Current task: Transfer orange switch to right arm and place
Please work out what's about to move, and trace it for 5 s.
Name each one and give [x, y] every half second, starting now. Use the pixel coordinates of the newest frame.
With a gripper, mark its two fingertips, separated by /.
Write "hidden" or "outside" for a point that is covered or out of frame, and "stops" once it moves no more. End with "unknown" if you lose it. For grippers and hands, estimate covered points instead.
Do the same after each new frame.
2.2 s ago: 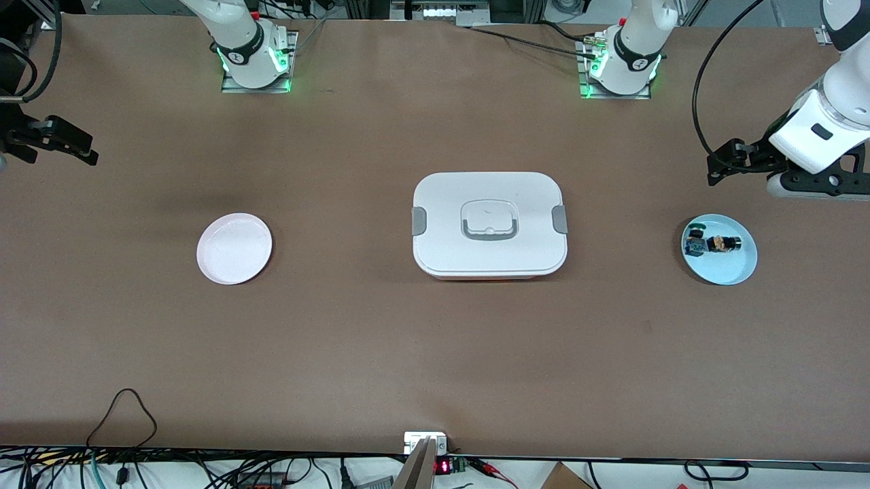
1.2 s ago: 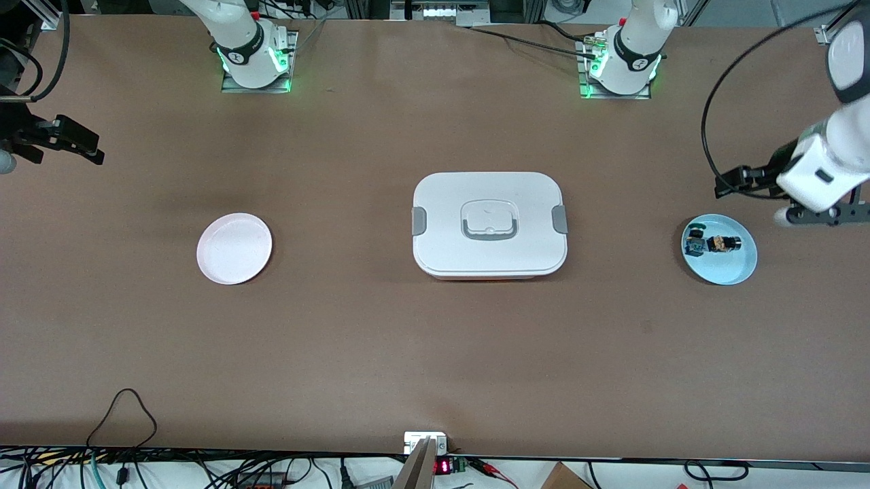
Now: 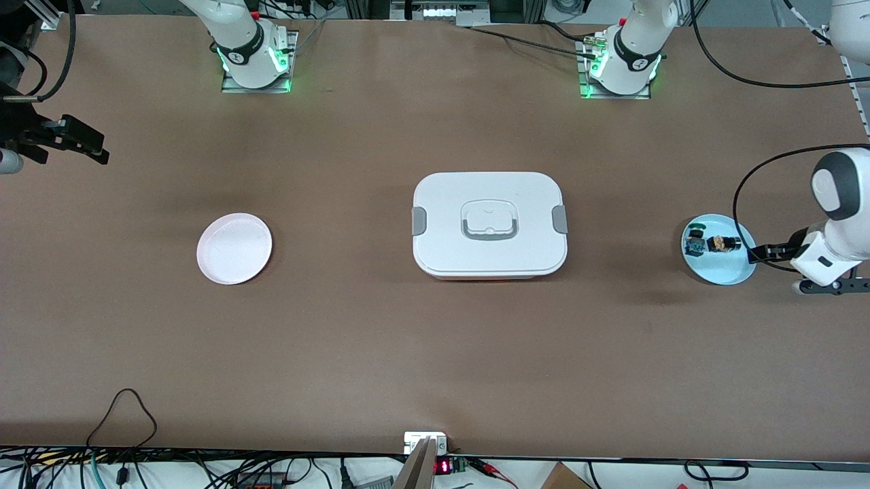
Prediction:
orange and black switch: [725, 244] [725, 244] [725, 244] [725, 244] [725, 244] [746, 249] [697, 251] [602, 246] [503, 218] [422, 197] [389, 179]
robot's left gripper: [750, 260]/[792, 259] [727, 257]/[763, 254] [710, 248]/[745, 245] [712, 246]/[747, 244] [711, 244]/[737, 243] [738, 252]/[767, 254] [699, 241]/[722, 260] [598, 227]/[601, 260] [497, 202]/[496, 242] [406, 173]/[410, 213] [383, 158]/[387, 198]
robot's right gripper: [49, 158]/[105, 159] [48, 158]/[104, 159] [47, 158]/[103, 159] [47, 158]/[103, 159] [47, 158]/[103, 159] [47, 158]/[103, 159] [47, 158]/[103, 160] [63, 162]/[116, 162] [173, 165]/[208, 155] [273, 150]/[286, 136] [330, 153]/[334, 137]

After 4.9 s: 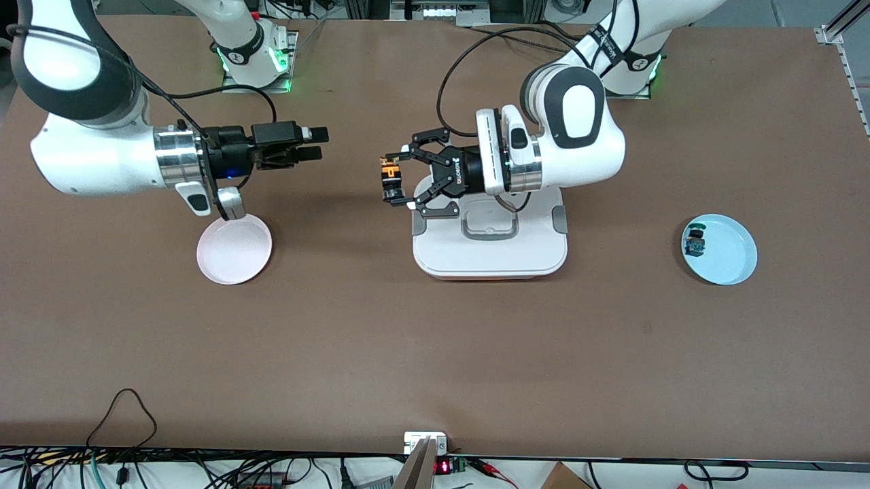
orange and black switch: [391, 181] [384, 175] [379, 171] [375, 170] [375, 170] [375, 170] [375, 170] [372, 168] [332, 185] [281, 200] [228, 216]
robot's left gripper: [387, 162]/[391, 202] [381, 157]/[385, 196] [371, 150]/[375, 189] [370, 150]/[374, 189] [370, 150]/[374, 189] [370, 150]/[374, 189] [370, 149]/[374, 189] [379, 144]/[388, 198] [387, 124]/[393, 184] [394, 121]/[402, 178] [416, 126]/[431, 174]
robot's right gripper: [321, 151]/[328, 135] [342, 157]/[342, 144] [366, 164]/[368, 152] [370, 167]/[373, 158] [372, 166]/[373, 158] [376, 163]/[377, 156] [380, 158]/[381, 153] [378, 159]/[379, 155] [337, 178]/[341, 174] [258, 188]/[266, 182] [199, 217]/[210, 204]

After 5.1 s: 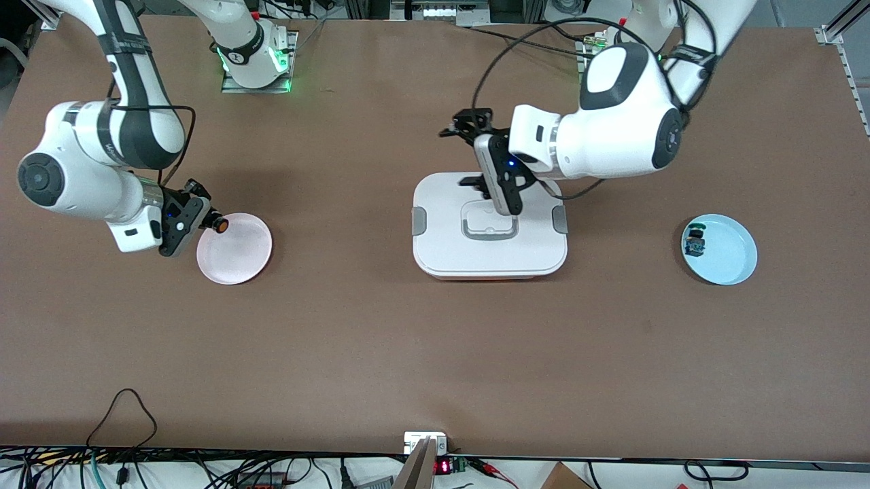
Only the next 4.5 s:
orange and black switch: [213, 220] [220, 230] [228, 237] [234, 242] stops
robot's left gripper: [441, 134]/[458, 179] [536, 150]/[571, 182] [670, 176]/[724, 187] [709, 181]/[762, 181] stops
robot's right gripper: [200, 224]/[210, 210] [207, 238]/[213, 223] [220, 248]/[225, 235] [224, 252]/[231, 234] [189, 260]/[206, 225] [130, 228]/[169, 197] [137, 188]/[184, 184] [53, 163]/[104, 168] [54, 166]/[106, 169] [44, 156]/[98, 159]

